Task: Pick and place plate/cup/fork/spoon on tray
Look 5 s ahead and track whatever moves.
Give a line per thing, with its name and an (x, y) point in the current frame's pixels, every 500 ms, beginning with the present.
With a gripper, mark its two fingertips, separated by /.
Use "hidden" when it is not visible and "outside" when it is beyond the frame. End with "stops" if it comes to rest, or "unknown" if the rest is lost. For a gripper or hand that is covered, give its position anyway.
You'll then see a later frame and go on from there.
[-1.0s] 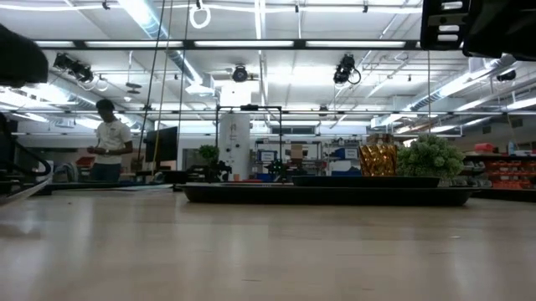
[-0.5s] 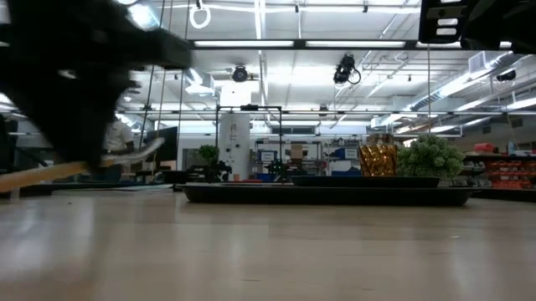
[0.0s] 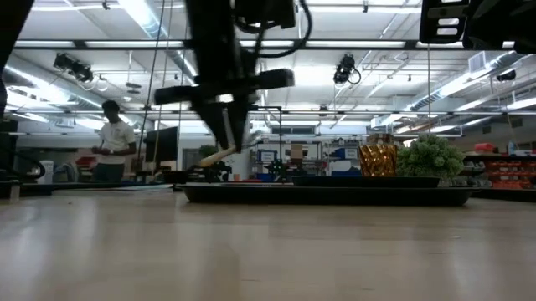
fork with wooden handle: (230, 150) (242, 167) (238, 176) (238, 184) stops
robot's left gripper: (228, 153)/(234, 153) (240, 169)/(245, 168) (234, 178)/(239, 177) (231, 195)/(236, 194) (228, 196)/(242, 195) (242, 167)/(252, 166) (280, 135)/(283, 136) (269, 60)/(270, 58) (259, 46)/(259, 42) (222, 74)/(218, 70) (212, 35)/(208, 28)
robot's right gripper: (514, 27)/(480, 29) (529, 35)/(492, 38) (529, 36)/(493, 40) (534, 36)/(497, 40) outside/(500, 37) (417, 42)/(402, 43) (368, 28)/(365, 30) (408, 6)/(404, 10) (415, 31)/(411, 35) (425, 29)/(425, 30) (422, 44)/(420, 47)

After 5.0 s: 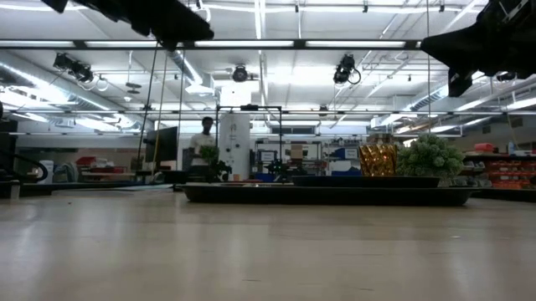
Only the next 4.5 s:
robot's left gripper: (212, 35)/(208, 28) (171, 5)/outside (166, 7)/outside (115, 45)/(99, 33) (114, 58)/(99, 51) (114, 43)/(99, 35) stops

